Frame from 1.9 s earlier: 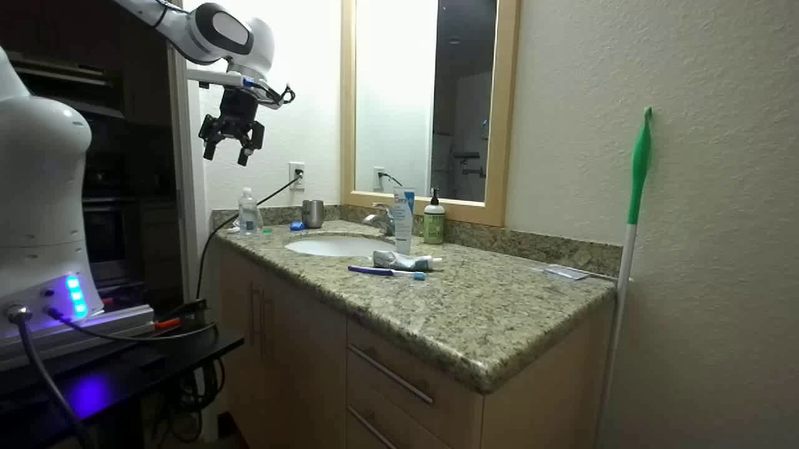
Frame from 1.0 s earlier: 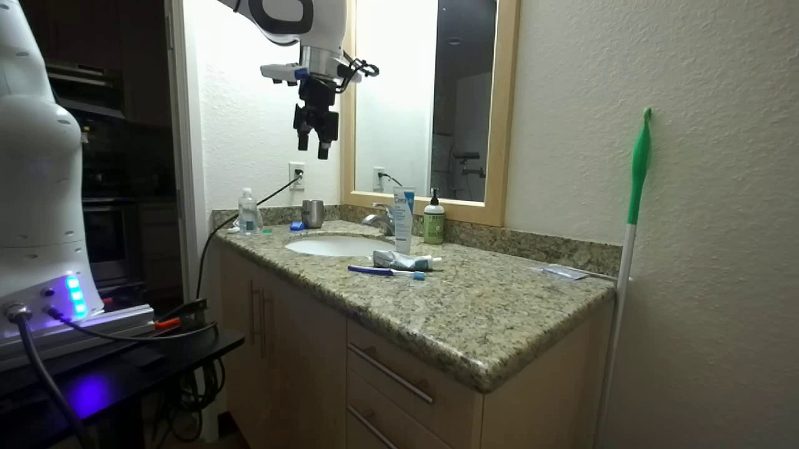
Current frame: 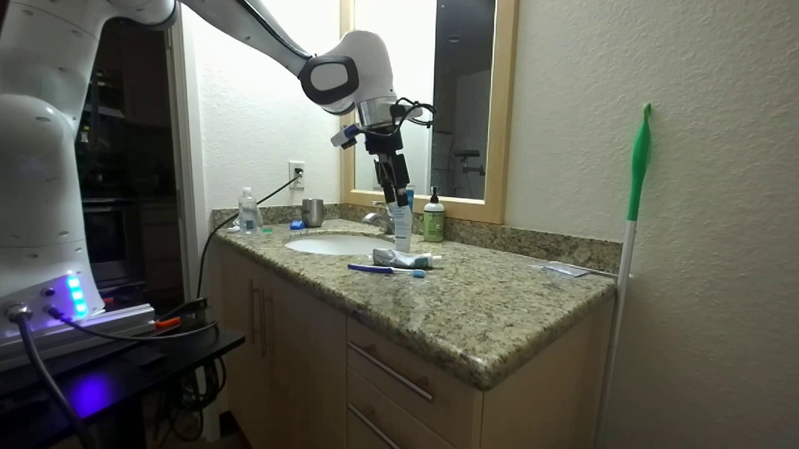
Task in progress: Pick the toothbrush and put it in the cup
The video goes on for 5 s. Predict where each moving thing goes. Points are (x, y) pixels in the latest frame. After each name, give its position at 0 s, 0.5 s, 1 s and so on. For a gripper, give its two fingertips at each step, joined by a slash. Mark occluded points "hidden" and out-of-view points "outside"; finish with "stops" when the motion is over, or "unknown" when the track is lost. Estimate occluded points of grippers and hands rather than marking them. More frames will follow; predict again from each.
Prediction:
gripper: (404, 207)/(391, 204) (403, 205)/(392, 205) (415, 238)/(409, 237) (391, 250)/(393, 247) (377, 257)/(384, 253) (380, 261)/(388, 256) (422, 270)/(429, 264) (429, 272)/(434, 263) (427, 262)/(429, 253) (417, 269)/(417, 259) (413, 275)/(412, 265)

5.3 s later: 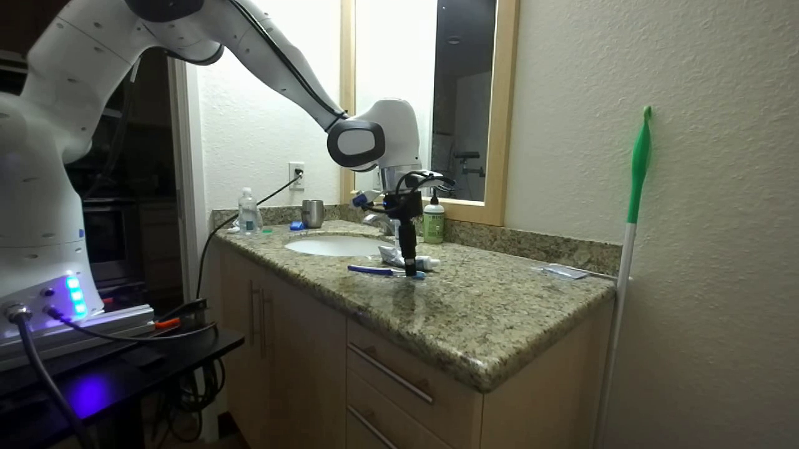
blue and white toothbrush: (387, 272) (387, 272) (387, 272) (390, 268) (393, 234) (397, 183) (382, 167) (333, 155) (308, 148) (296, 143) (288, 137)
gripper: (412, 276)/(411, 266) (408, 283)/(406, 275) (411, 281)/(410, 276) (411, 278)/(411, 277) (440, 209)/(440, 208) (423, 158)/(423, 158) (409, 156)/(408, 156) (346, 137)/(344, 137) (334, 136)/(333, 135) (281, 115)/(280, 115) (282, 112)/(281, 112)

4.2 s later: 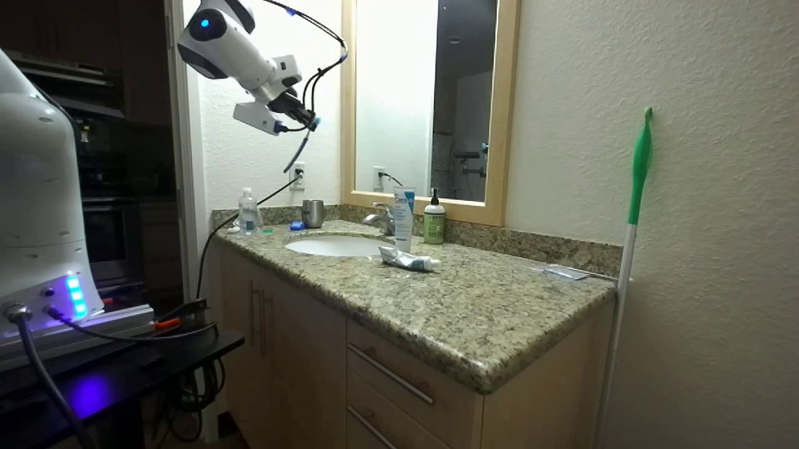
blue and white toothbrush: (301, 146) (293, 140) (285, 135) (277, 129) (282, 130) (279, 120) (295, 128) (310, 140) (314, 143) (311, 143) (305, 149)
gripper: (314, 131)/(313, 130) (281, 114)/(279, 114) (281, 103)/(280, 103) (278, 107)/(277, 107) (278, 114)/(276, 114) (274, 101)/(273, 101) (287, 110)/(286, 110) (310, 124)/(309, 124) (316, 126)/(315, 126) (309, 127)/(308, 127) (305, 133)/(303, 133)

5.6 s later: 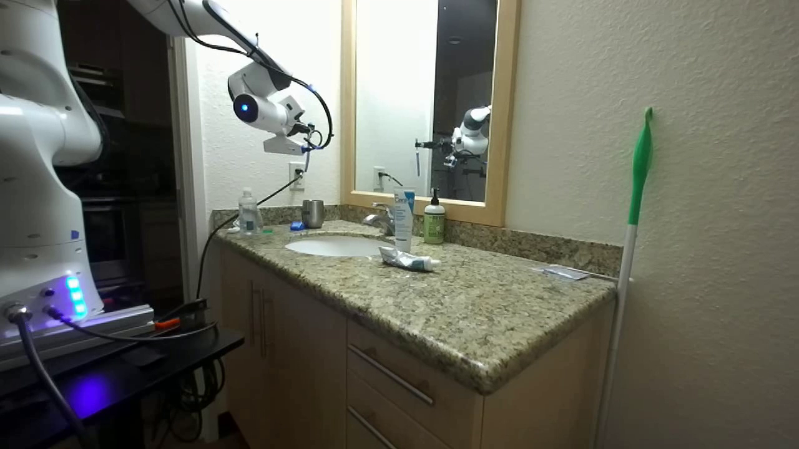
blue and white toothbrush: (308, 150) (306, 141) (298, 152) (289, 165) (291, 162) (297, 157) (302, 151) (311, 128) (312, 125) (312, 127) (313, 141)
gripper: (309, 134)/(307, 133) (304, 123)/(303, 123) (307, 128)/(305, 128) (294, 150)/(293, 150) (285, 153)/(283, 153) (296, 134)/(295, 134) (302, 132)/(300, 132) (311, 106)/(310, 106) (311, 105)/(310, 105) (311, 106)/(310, 106) (314, 117)/(313, 117)

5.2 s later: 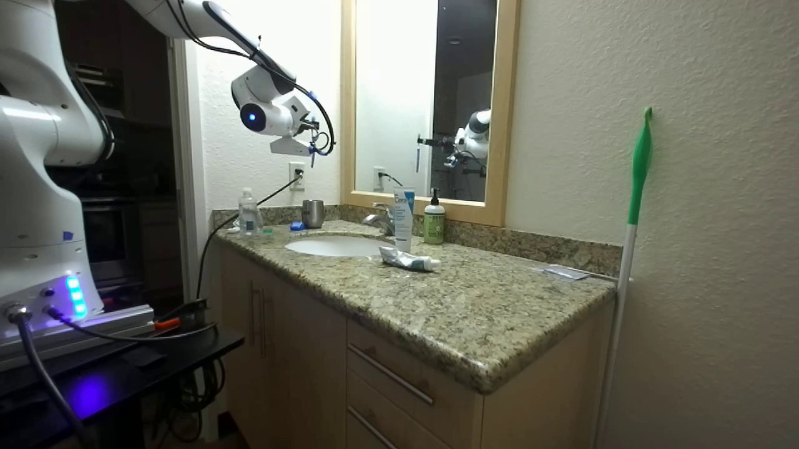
blue and white toothbrush: (313, 146) (306, 151) (300, 155) (299, 152) (297, 155) (307, 157) (327, 157) (338, 156) (319, 152) (305, 153) (304, 166)
gripper: (312, 128)/(311, 128) (304, 132)/(302, 132) (297, 134)/(296, 134) (298, 134)/(296, 134) (293, 132)/(292, 132) (292, 138)/(291, 138) (292, 161)/(291, 161) (333, 143)/(331, 144) (310, 135)/(308, 135) (302, 132)/(300, 132) (301, 157)/(300, 157)

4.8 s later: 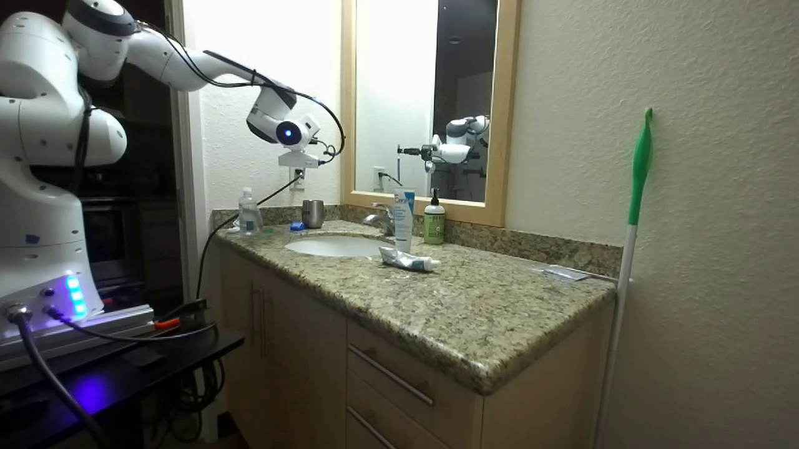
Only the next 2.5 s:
blue and white toothbrush: (305, 158) (303, 177) (308, 181) (313, 183) stops
gripper: (302, 142)/(301, 142) (301, 163)/(299, 163) (313, 160)/(312, 160) (314, 163)/(312, 163) (315, 167)/(314, 167) (310, 170)/(309, 170)

